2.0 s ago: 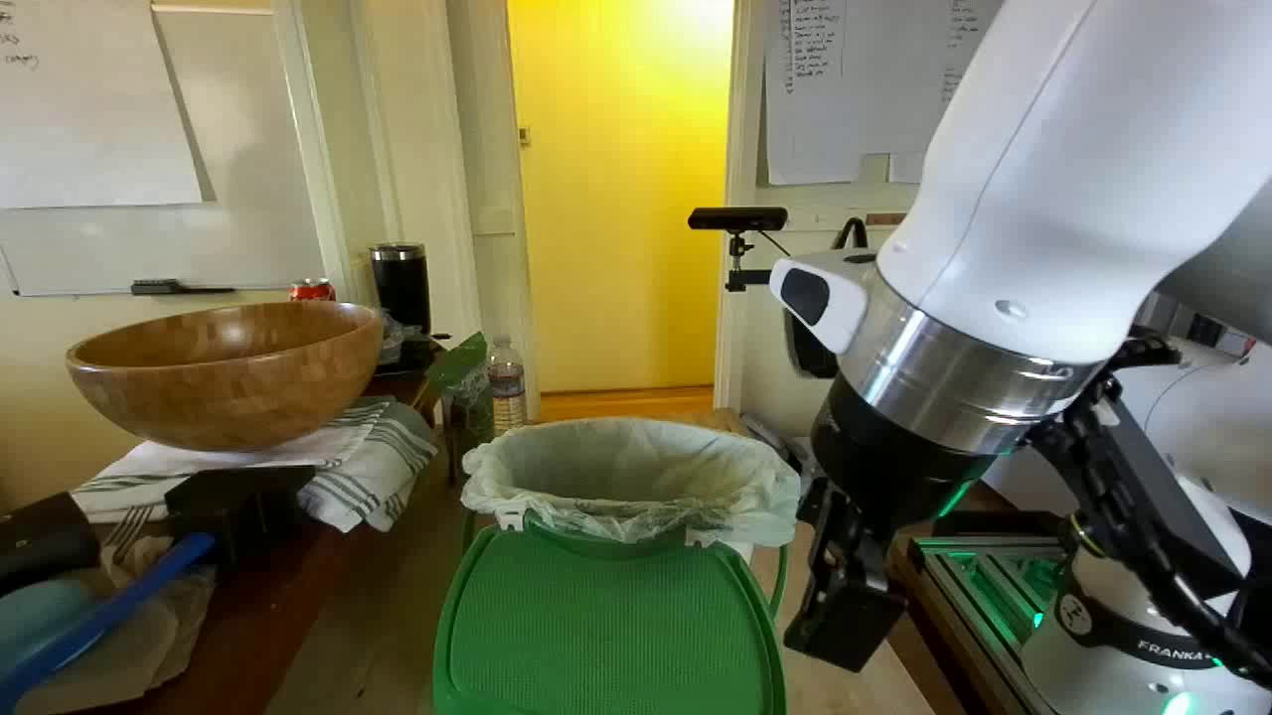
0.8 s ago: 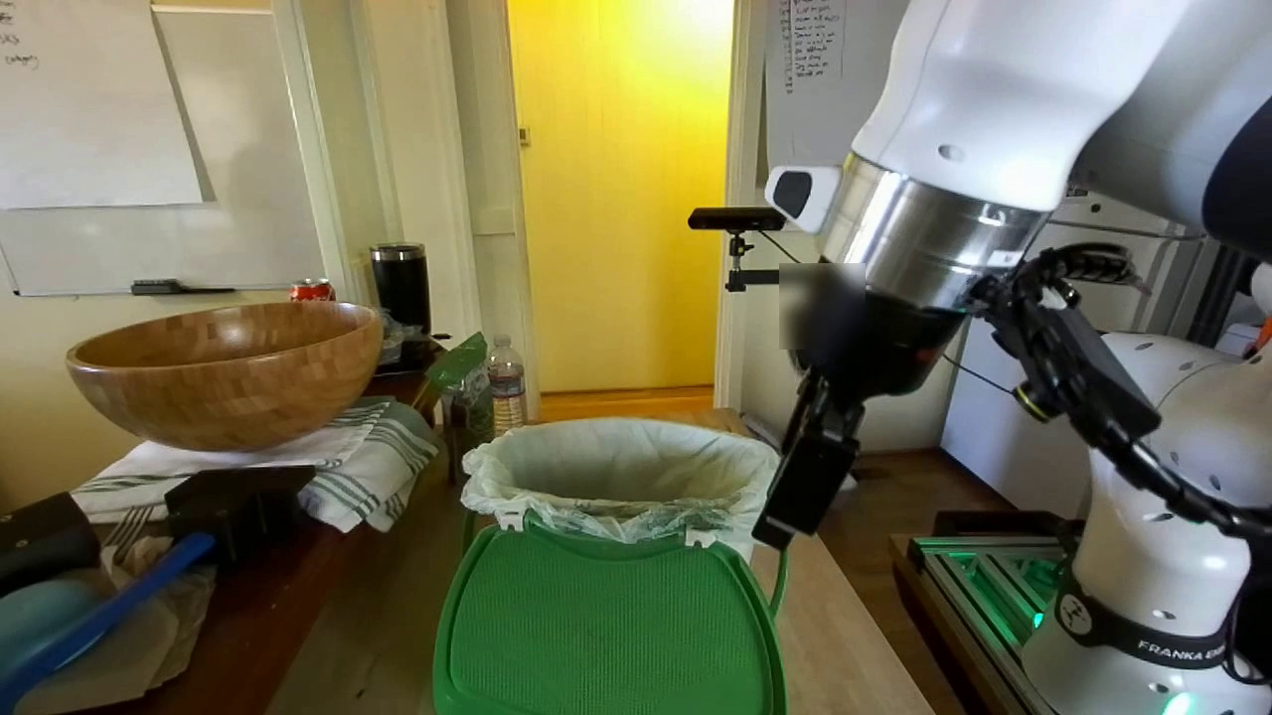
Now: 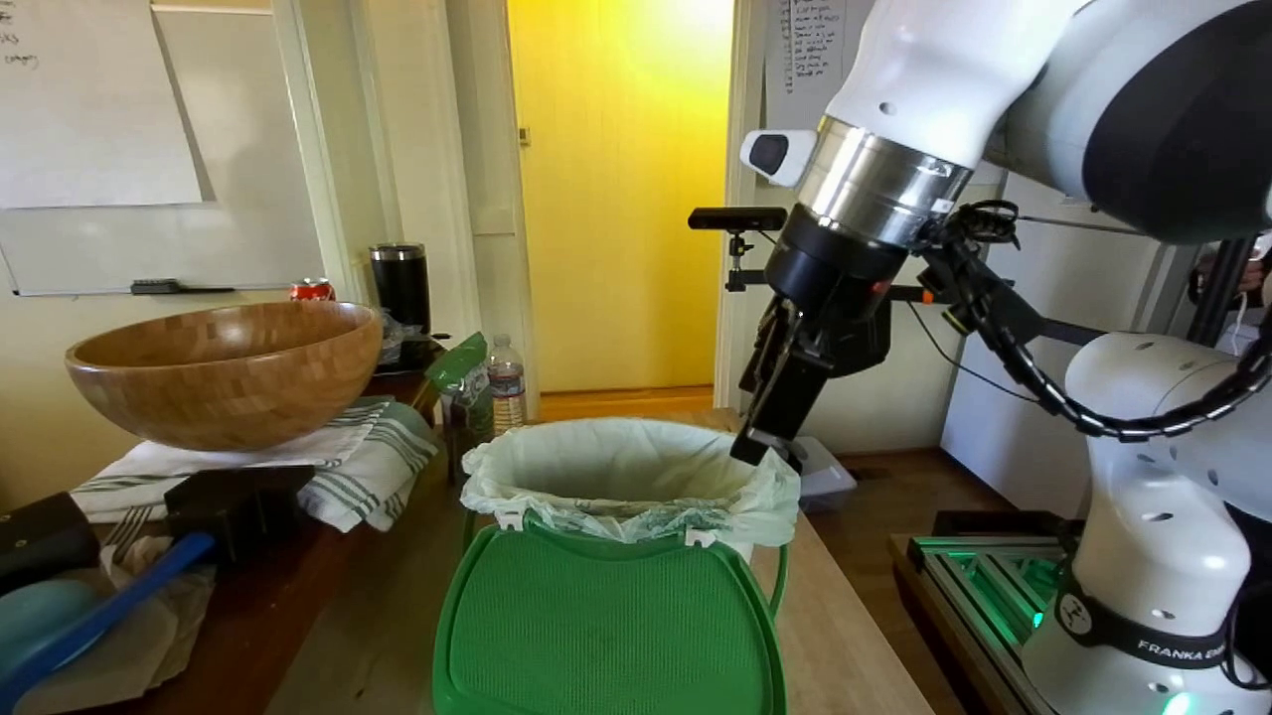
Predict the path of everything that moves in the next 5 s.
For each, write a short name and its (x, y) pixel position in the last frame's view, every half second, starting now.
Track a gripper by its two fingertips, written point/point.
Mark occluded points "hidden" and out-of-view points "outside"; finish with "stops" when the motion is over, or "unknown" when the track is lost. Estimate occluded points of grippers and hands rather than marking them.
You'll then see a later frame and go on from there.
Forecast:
gripper: (746, 390)/(741, 454) (735, 385)/(738, 446) (697, 334)/(678, 378) (686, 299)/(656, 320) (682, 329)/(665, 354) (680, 329)/(664, 355) (681, 336)/(677, 366) (688, 371)/(698, 403) (684, 406)/(701, 442) (664, 425)/(680, 463) (652, 442)/(664, 480)

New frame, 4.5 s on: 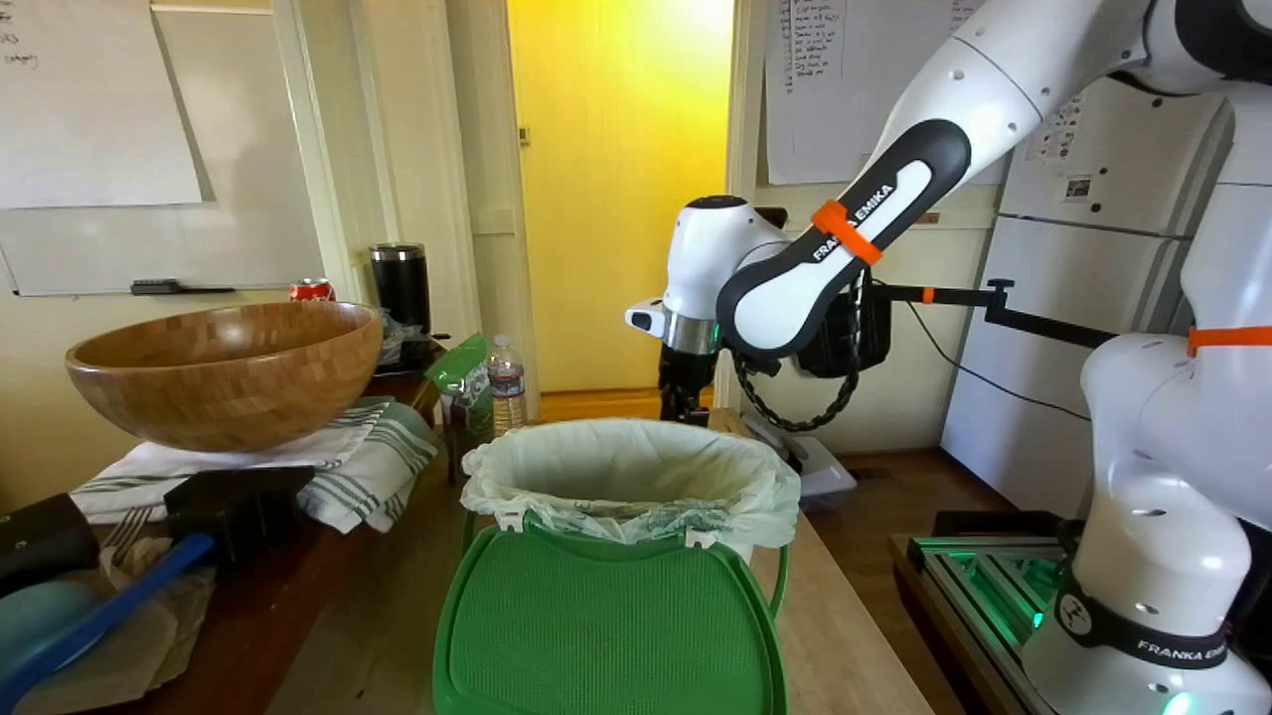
gripper: (666, 424)/(682, 462) (652, 440)/(664, 479) (651, 455)/(664, 494) (650, 470)/(661, 500) (647, 457)/(660, 496) (668, 449)/(685, 488) (665, 452)/(680, 489) (665, 461)/(677, 492) (662, 465)/(668, 483) (647, 438)/(650, 448) (639, 386)/(642, 393)

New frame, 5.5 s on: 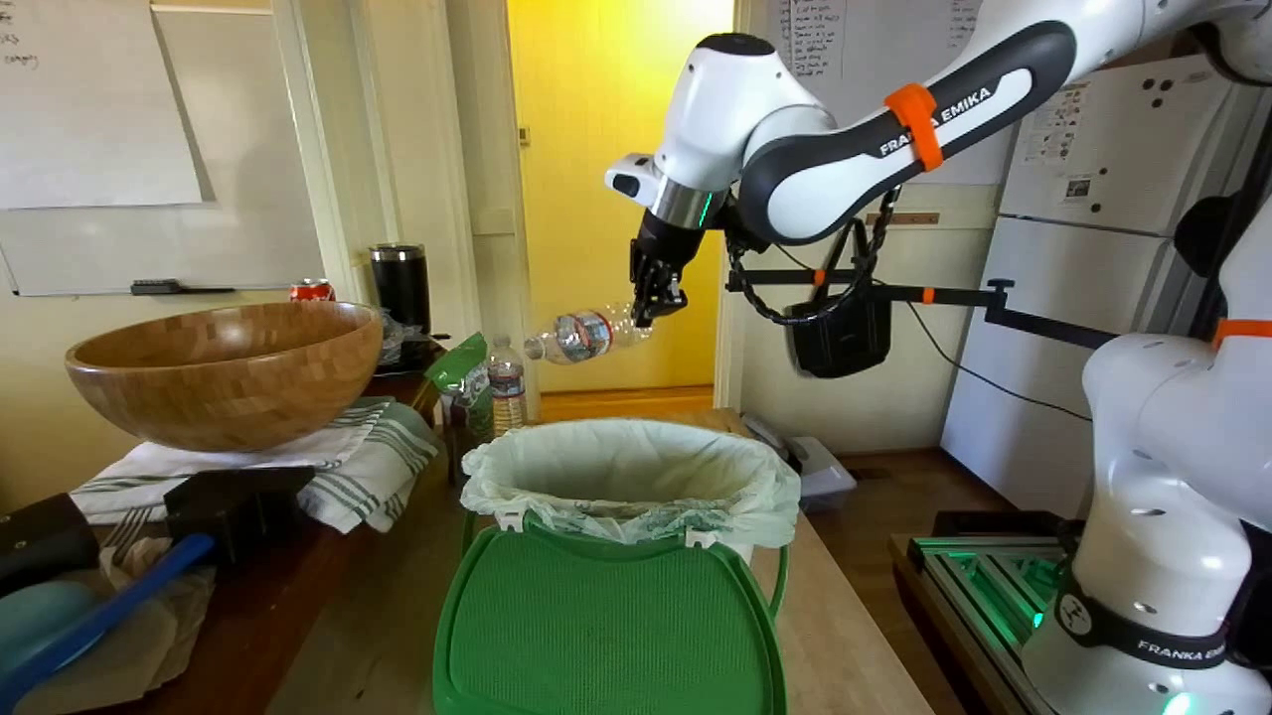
clear plastic bottle: (590, 334) (602, 323) (598, 350) (598, 393) hidden hidden hidden hidden hidden hidden hidden
gripper: (637, 319)/(641, 326) (641, 294)/(648, 302) (621, 289)/(630, 297) (600, 315)/(612, 322) (572, 305)/(624, 334) (585, 249)/(648, 302) (630, 250)/(675, 299) (651, 298)/(679, 342) (652, 338)/(666, 378) (652, 337)/(664, 377) (648, 367)/(648, 400)

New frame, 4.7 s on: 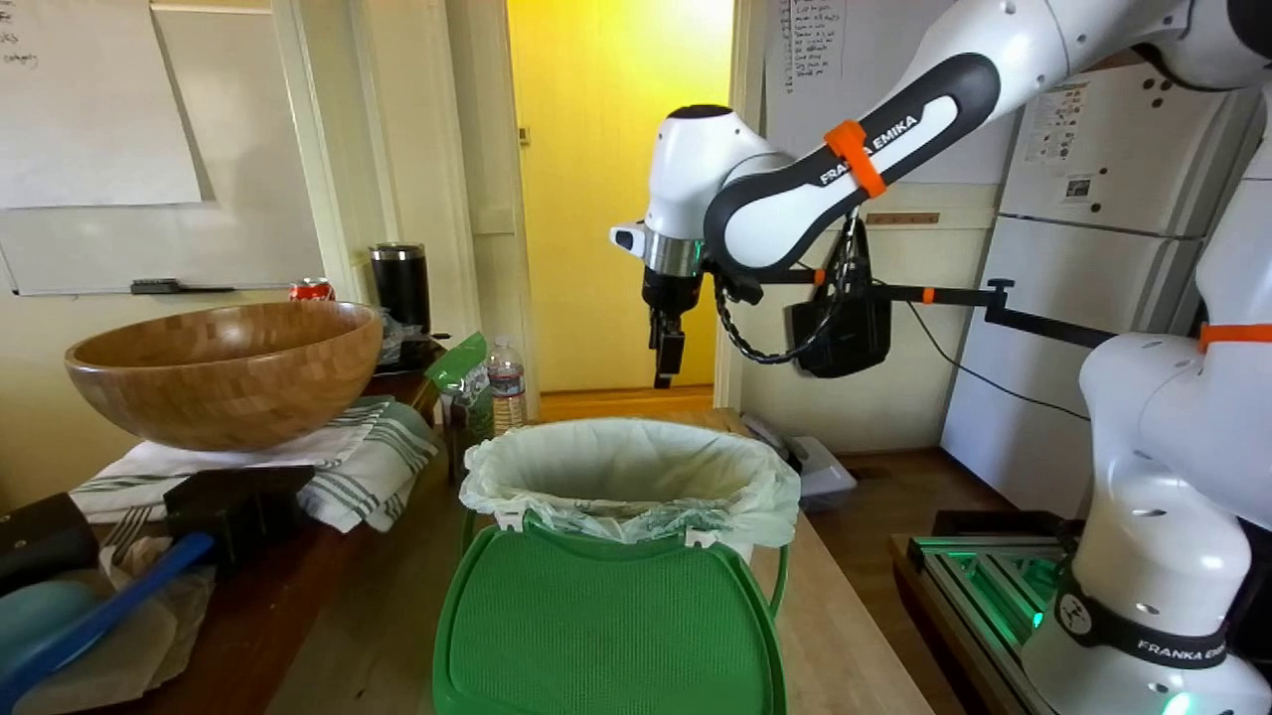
clear plastic bottle: hidden hidden hidden hidden hidden hidden hidden (602, 418) (603, 397) (604, 373) (604, 356)
gripper: (655, 350)/(662, 387) (634, 381)/(630, 412) (613, 404)/(613, 435) (601, 424)/(605, 455) (601, 452)/(606, 474) (601, 454)/(604, 465) (593, 445)/(597, 459) (586, 431)/(588, 436) (585, 408)/(588, 413) (586, 390)/(589, 394) (584, 372)/(590, 377)

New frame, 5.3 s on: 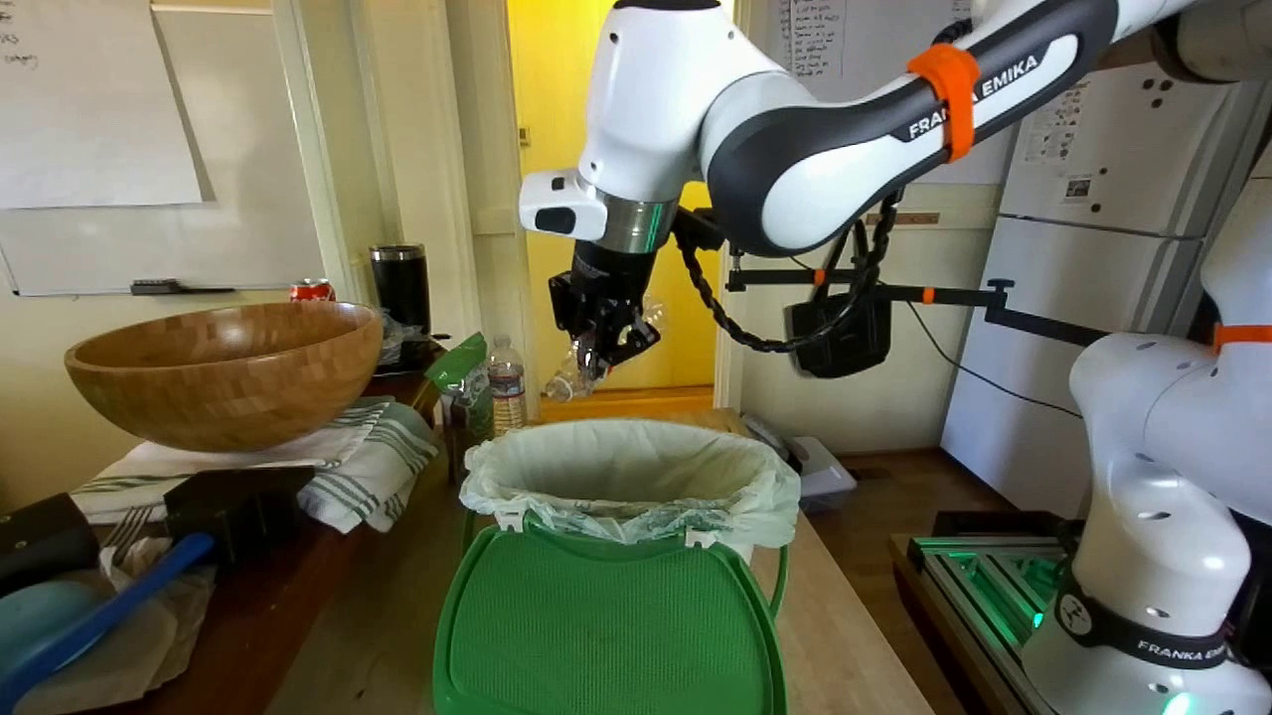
green-lidded bin with liner: (616, 572) (616, 572) (616, 572) (616, 572) (616, 572) (616, 572) (616, 572) (616, 572) (616, 572) (596, 551) (572, 526)
clear plastic bottle: (604, 352) (599, 366) (594, 409) (591, 461) (594, 470) (594, 471) (594, 471) (588, 471) (581, 471) (573, 451) (564, 428)
gripper: (584, 366)/(593, 374) (583, 379)/(600, 388) (576, 408)/(603, 416) (548, 412)/(620, 432) (541, 369)/(622, 402) (578, 371)/(649, 410) (594, 391)/(654, 433) (611, 404)/(651, 448) (620, 432)/(628, 460) (590, 423)/(587, 429) (579, 400)/(572, 404)

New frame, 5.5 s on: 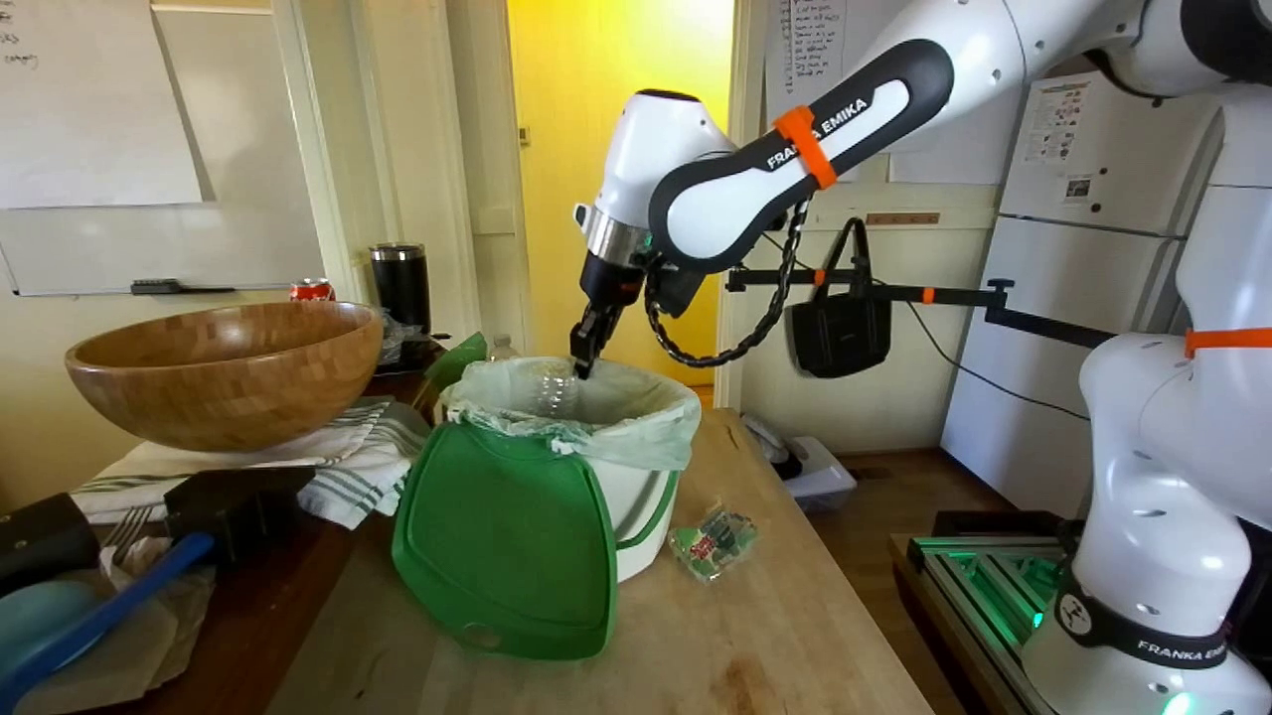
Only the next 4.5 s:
green-lidded bin with liner: (547, 500) (577, 498) (589, 496) stops
gripper: (585, 370)/(581, 376) (580, 369)/(578, 375) (577, 371)/(577, 378) (579, 365)/(582, 391) (581, 332)/(583, 365) (626, 329)/(624, 361) (690, 321)/(695, 347) (733, 359)/(746, 379) (738, 403)/(758, 427) (736, 444)/(757, 472)

